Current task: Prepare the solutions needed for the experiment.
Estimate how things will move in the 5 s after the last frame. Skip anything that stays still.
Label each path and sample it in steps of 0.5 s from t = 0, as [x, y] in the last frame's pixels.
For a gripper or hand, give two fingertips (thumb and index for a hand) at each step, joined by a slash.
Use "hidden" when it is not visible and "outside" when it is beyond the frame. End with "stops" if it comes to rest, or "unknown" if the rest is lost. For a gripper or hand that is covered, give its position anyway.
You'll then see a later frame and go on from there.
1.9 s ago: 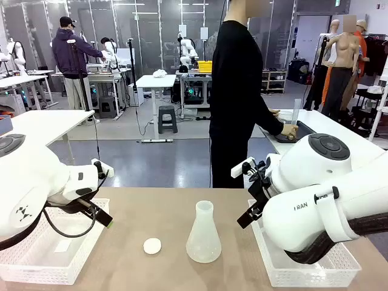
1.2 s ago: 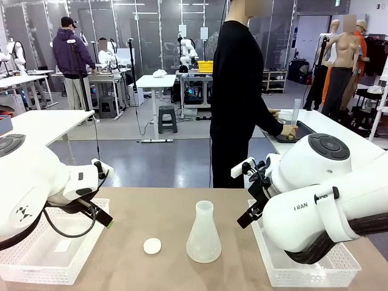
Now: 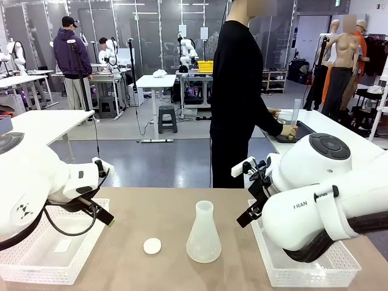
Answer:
clear graduated cylinder: [295, 119] [295, 119] [292, 117] [286, 112] [275, 109] [245, 109] [207, 112] [168, 116] [165, 127] [172, 138] [163, 145]
clear plastic beaker with handle: [285, 121] [285, 121] [285, 120] [284, 115] [282, 112] [271, 113] [246, 115] [211, 118] [212, 133] [224, 152] [218, 156]
hand on the left: [297, 126]/[296, 132] [297, 126]/[296, 132] [295, 125]/[294, 130] [289, 120]/[290, 125] [279, 116]/[280, 121] [247, 116]/[249, 123] [210, 119]/[211, 125] [173, 123]/[170, 129] [171, 135]/[166, 142] [178, 146]/[173, 155] [170, 153]/[164, 162]
hand on the right: [280, 111]/[278, 115] [280, 111]/[278, 115] [279, 110]/[278, 113] [277, 107]/[278, 110] [274, 105]/[277, 106] [267, 103]/[272, 104] [246, 103]/[252, 106] [218, 107]/[224, 111] [219, 119]/[224, 124] [232, 134]/[239, 141] [227, 138]/[233, 145]
robot's left gripper: [111, 223]/[92, 210] [114, 205]/[97, 195] [118, 208]/[101, 198] [134, 175]/[126, 181] [120, 179]/[119, 193] [97, 162]/[107, 182] stops
robot's right gripper: [262, 209]/[241, 223] [262, 196]/[238, 201] [258, 200]/[234, 205] [245, 184]/[224, 178] [238, 180]/[232, 161] [231, 188]/[232, 167] [230, 189]/[231, 168] [232, 189]/[231, 171] [248, 170]/[243, 172] [252, 172]/[247, 178] [260, 182]/[259, 192]

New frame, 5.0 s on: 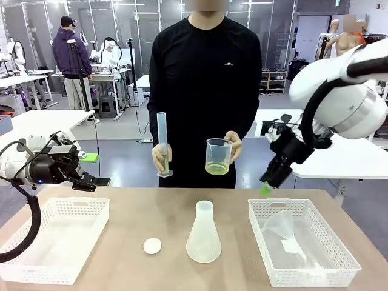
translucent plastic funnel: [283, 229] [283, 229] [283, 229] [283, 229] [283, 229] [283, 229] [283, 230] [283, 230] [283, 227] [284, 219] [285, 211]
clear graduated cylinder: [163, 145] [150, 148] [139, 152] [136, 157] [142, 156] [147, 156] [150, 156] [154, 157] [157, 157] [159, 157] [161, 157]
clear plastic beaker with handle: [218, 156] [209, 153] [204, 156] [206, 154] [202, 160] [201, 164] [203, 164] [206, 164] stops
hand on the left: [170, 153]/[164, 162] [158, 158]/[152, 165] [148, 161]/[142, 169] [145, 167]/[139, 173] [151, 166]/[145, 173] [156, 165]/[150, 172] [159, 165]/[153, 173] [162, 166]/[156, 173] [164, 166]/[159, 173] [166, 166]/[161, 173] [168, 166]/[163, 172]
hand on the right: [227, 138]/[233, 145] [217, 133]/[224, 141] [209, 135]/[217, 142] [209, 133]/[217, 138] [207, 138]/[216, 144] [207, 142]/[215, 150] [209, 142]/[218, 150] [212, 142]/[221, 150] [214, 142]/[223, 150] stops
robot's right gripper: [260, 182]/[259, 192] [276, 181]/[278, 199] [276, 180]/[278, 198] [277, 187]/[282, 205] [279, 198]/[287, 212] [278, 206]/[288, 218] [277, 213]/[289, 222] [279, 221]/[289, 227] [282, 224]/[285, 226] [285, 221]/[286, 222] [286, 212]/[287, 212]

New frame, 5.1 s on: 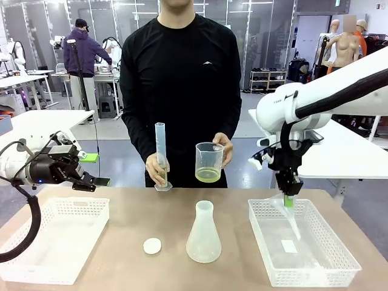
translucent plastic funnel: [286, 210] [298, 174] [309, 165] [309, 165] [304, 164] [275, 159] [236, 157] [213, 160] [206, 162] [206, 162] [209, 168]
robot's right gripper: [288, 206]/[288, 207] [300, 175]/[300, 176] [312, 167]/[312, 168] [312, 167]/[312, 168] [311, 166]/[312, 167] [279, 164]/[280, 165] [241, 164]/[242, 166] [218, 170]/[218, 171] [215, 171]/[216, 172] [212, 170]/[213, 172] [215, 176]/[216, 177]

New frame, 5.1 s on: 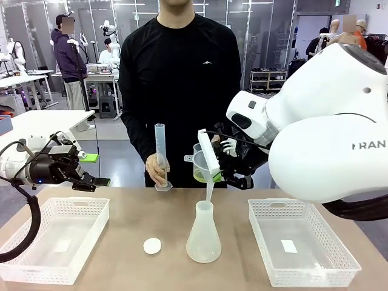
translucent plastic funnel: [210, 169] [209, 181] [206, 191] [205, 195] [205, 196] stops
clear plastic beaker with handle: [207, 162] [207, 162] [207, 163] [207, 163] [207, 164] [207, 164] [209, 164] [213, 165] [213, 163] [220, 161] [232, 153]
hand on the left: [169, 167]/[164, 173] [169, 167]/[164, 173] [169, 168]/[164, 174] [168, 168]/[163, 174] [168, 168]/[163, 175] [167, 169]/[163, 175] [167, 169]/[162, 175] [167, 167]/[159, 174] [167, 167]/[160, 173] [167, 166]/[161, 172] [158, 150]/[155, 163]
hand on the right: [213, 141]/[222, 149] [215, 141]/[222, 148] [214, 142]/[222, 149] [213, 142]/[222, 149] [213, 142]/[222, 150] [213, 142]/[222, 150] [215, 142]/[224, 150] [218, 143]/[228, 150] [219, 141]/[229, 148] [223, 137]/[230, 144] [234, 131]/[243, 134]
robot's right gripper: [215, 178]/[216, 179] [214, 189]/[214, 190] [211, 198]/[211, 200] [208, 205]/[208, 207] [206, 203]/[208, 211] [206, 196]/[213, 216] [206, 194]/[214, 218] [206, 194]/[214, 218] [205, 182]/[213, 208] [230, 164]/[235, 187] [260, 173]/[261, 187]

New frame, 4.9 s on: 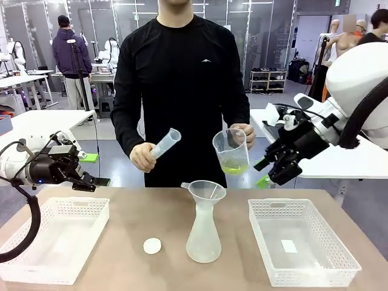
clear graduated cylinder: [158, 150] [167, 158] [169, 162] [170, 162] [170, 162] [172, 162] [173, 161] [173, 161] [173, 161] [170, 158] [163, 153]
clear plastic beaker with handle: [232, 152] [231, 159] [230, 164] [230, 165] [230, 166] [231, 166] [232, 164] [230, 162] [230, 162] [231, 160] [230, 156]
hand on the left: [156, 149]/[154, 162] [162, 152]/[157, 166] [164, 153]/[158, 167] [165, 153]/[158, 166] [165, 152]/[158, 165] [166, 151]/[158, 164] [167, 150]/[159, 162] [167, 149]/[159, 161] [168, 149]/[159, 161] [166, 150]/[159, 163] [163, 152]/[161, 166]
hand on the right: [234, 129]/[244, 132] [233, 136]/[241, 139] [230, 142]/[239, 145] [227, 144]/[236, 146] [224, 145]/[233, 147] [221, 146]/[231, 147] [218, 146]/[227, 145] [211, 146]/[219, 144] [210, 147]/[217, 146] [220, 140]/[227, 142] [233, 131]/[240, 136]
robot's right gripper: [254, 169]/[256, 185] [273, 185]/[272, 196] [272, 185]/[270, 196] [270, 193]/[268, 188] [274, 187]/[274, 173] [280, 193]/[280, 175] stops

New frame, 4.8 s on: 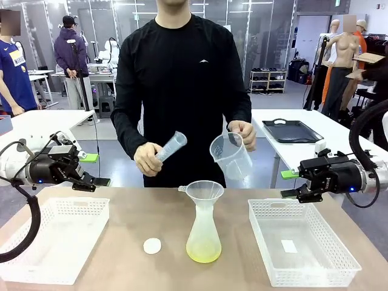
clear graduated cylinder: [164, 153] [162, 154] [159, 155] [164, 158] [223, 163] [258, 183] [266, 196] stops
clear plastic beaker with handle: [232, 156] [229, 158] [226, 159] [235, 162] [278, 186] [295, 207] [295, 215] stops
hand on the left: [163, 150]/[161, 165] [163, 154]/[161, 166] [162, 157]/[161, 167] [166, 159]/[169, 166] [225, 163]/[227, 173] [260, 183]/[262, 192] [237, 178]/[240, 183] [197, 171]/[198, 176] [164, 178]/[162, 184] [138, 184]/[134, 191] [140, 185]/[136, 192]
hand on the right: [235, 130]/[242, 135] [230, 134]/[237, 138] [225, 138]/[232, 141] [229, 144]/[236, 145] [267, 161]/[279, 168] [292, 185]/[302, 188] [293, 185]/[301, 186] [271, 177]/[278, 179] [240, 177]/[247, 180] [216, 176]/[222, 181] [220, 176]/[225, 182]
robot's right gripper: [280, 194]/[281, 176] [280, 194]/[281, 176] [280, 194]/[281, 176] [270, 184]/[259, 169] [268, 179]/[247, 166] [266, 183]/[242, 171] [266, 182]/[243, 170] [251, 189]/[229, 177] [236, 196]/[214, 184] [226, 200]/[206, 189] [215, 199]/[208, 196]

